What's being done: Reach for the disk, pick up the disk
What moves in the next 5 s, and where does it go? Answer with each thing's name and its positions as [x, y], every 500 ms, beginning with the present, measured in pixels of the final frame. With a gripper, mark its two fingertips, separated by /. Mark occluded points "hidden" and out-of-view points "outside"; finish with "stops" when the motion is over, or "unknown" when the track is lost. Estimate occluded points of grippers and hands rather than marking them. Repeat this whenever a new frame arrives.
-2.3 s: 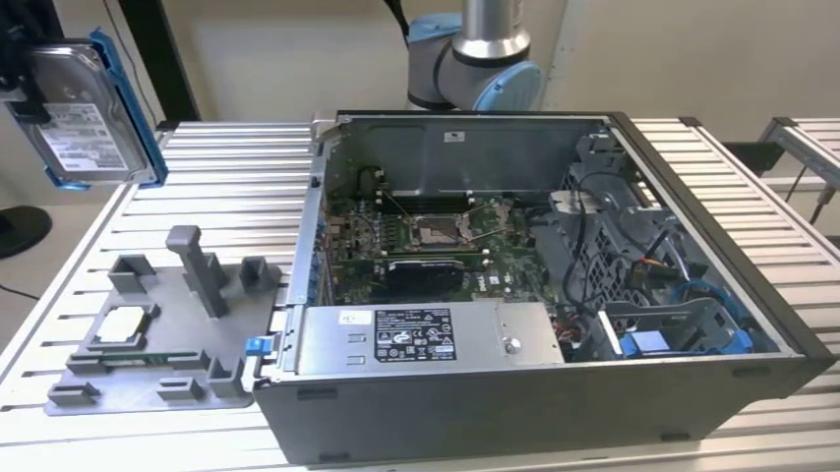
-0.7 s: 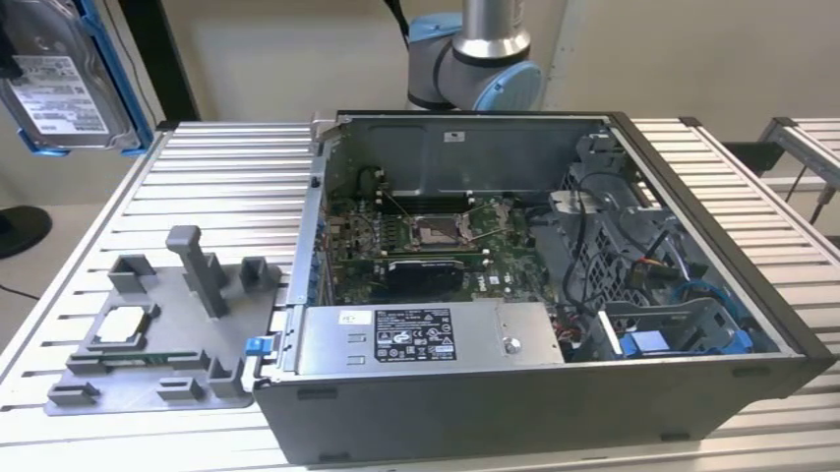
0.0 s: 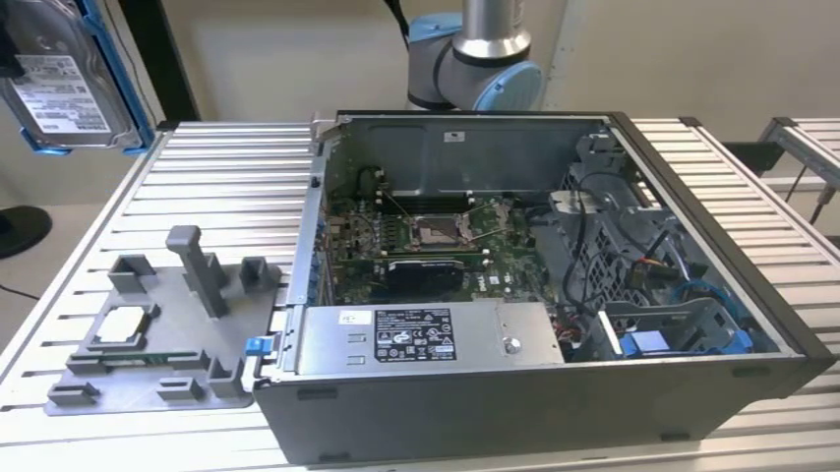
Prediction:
hard disk in blue caddy: [68, 71] [78, 71] [91, 71] [105, 71] [114, 71] [124, 71] [139, 71] [153, 71] [167, 70] [181, 70] [196, 69]
gripper: [29, 68]/[29, 68] [40, 68]/[40, 68] [55, 68]/[55, 68] [70, 68]/[70, 68] [81, 68]/[81, 68] [91, 68]/[91, 68] [108, 67]/[108, 67] [125, 67]/[125, 67] [138, 67]/[138, 67] [154, 67]/[154, 67] [171, 67]/[171, 67]

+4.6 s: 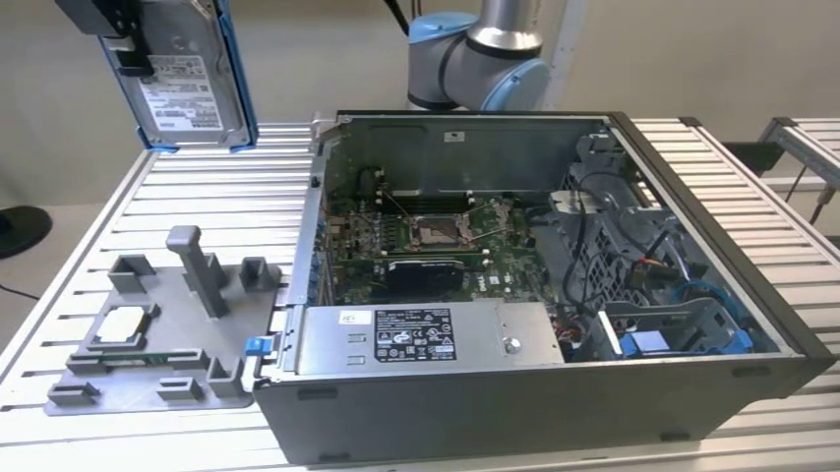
hard disk in blue caddy: [184, 69] [199, 69] [215, 69] [230, 69] [246, 69] [263, 69] [280, 69] [294, 69] [309, 69] [326, 69] [342, 69]
gripper: [158, 67]/[158, 67] [175, 67]/[175, 67] [191, 67]/[191, 67] [207, 67]/[207, 67] [227, 67]/[227, 67] [245, 67]/[245, 67] [263, 67]/[263, 67] [280, 67]/[280, 67] [296, 67]/[296, 67] [312, 67]/[312, 67] [328, 67]/[328, 67]

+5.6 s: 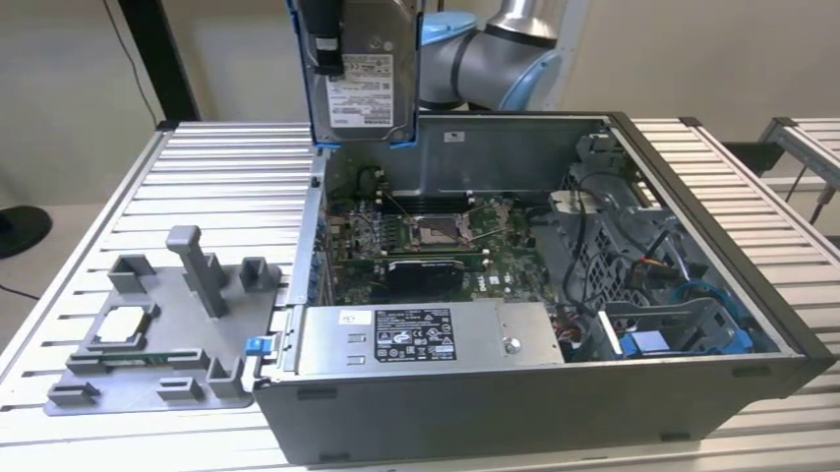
hard disk in blue caddy: [362, 68] [377, 68] [393, 68] [409, 68] [424, 68] [440, 68] [455, 68] [472, 68] [492, 68] [512, 67] [532, 67]
gripper: [348, 67]/[348, 67] [364, 67]/[364, 67] [380, 67]/[380, 67] [396, 67]/[396, 67] [412, 67]/[412, 67] [427, 67]/[427, 67] [441, 67]/[441, 67] [458, 66]/[458, 66] [475, 66]/[475, 66] [503, 66]/[503, 66] [519, 66]/[519, 66]

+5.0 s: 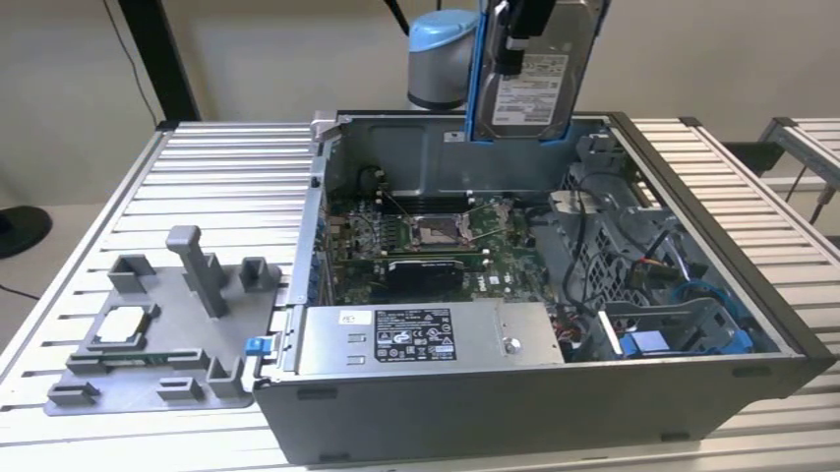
hard disk in blue caddy: [532, 67] [547, 67] [562, 67] [578, 67] [593, 67] [609, 67] [616, 67] [619, 67] [619, 67] [622, 70] [625, 74]
gripper: [519, 66]/[519, 66] [535, 66]/[535, 66] [550, 66]/[550, 66] [565, 66]/[565, 66] [580, 66]/[580, 66] [594, 66]/[594, 66] [602, 66]/[602, 66] [603, 66]/[603, 66] [604, 66]/[604, 66] [605, 68]/[605, 68] [609, 74]/[609, 74]

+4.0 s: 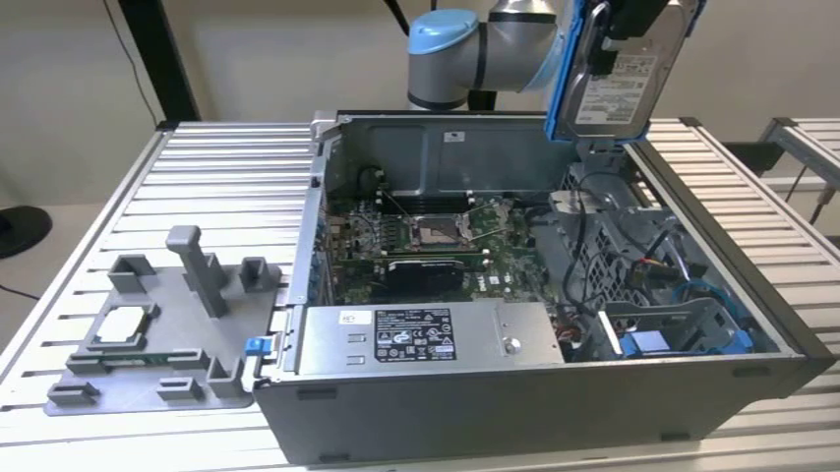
hard disk in blue caddy: [619, 67] [622, 70] [625, 74] [628, 79] [630, 85] [632, 92] [640, 101] [650, 111] [660, 121] [670, 129] [680, 138]
gripper: [604, 66]/[604, 66] [605, 68]/[605, 68] [609, 74]/[609, 74] [612, 81]/[612, 81] [611, 86]/[611, 86] [614, 95]/[614, 95] [620, 105]/[620, 105] [628, 115]/[628, 115] [636, 125]/[636, 125] [646, 136]/[646, 136] [655, 147]/[655, 147]

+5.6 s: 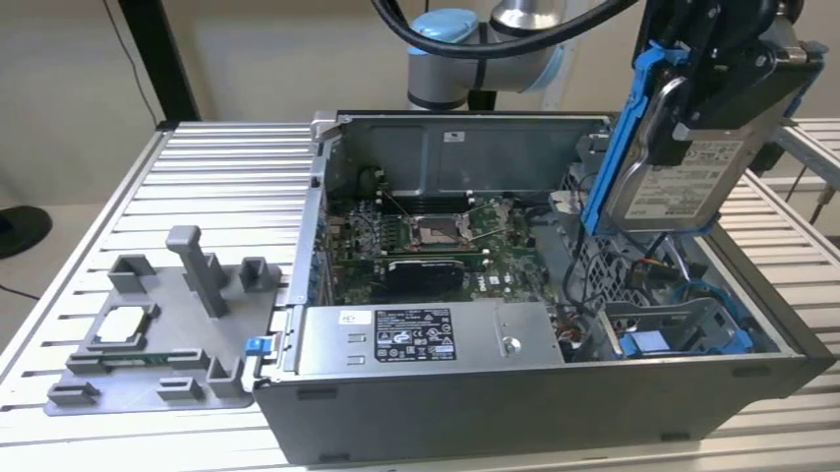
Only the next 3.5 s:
hard disk in blue caddy: [693, 148] [705, 156] [722, 171] [737, 186] [747, 197] [754, 204] [759, 210] [764, 216]
gripper: [669, 157]/[669, 157] [682, 165]/[682, 165] [695, 176]/[695, 176] [709, 191]/[709, 191] [721, 205]/[721, 205] [729, 215]/[729, 215] [736, 223]/[736, 223] [736, 223]/[736, 223]

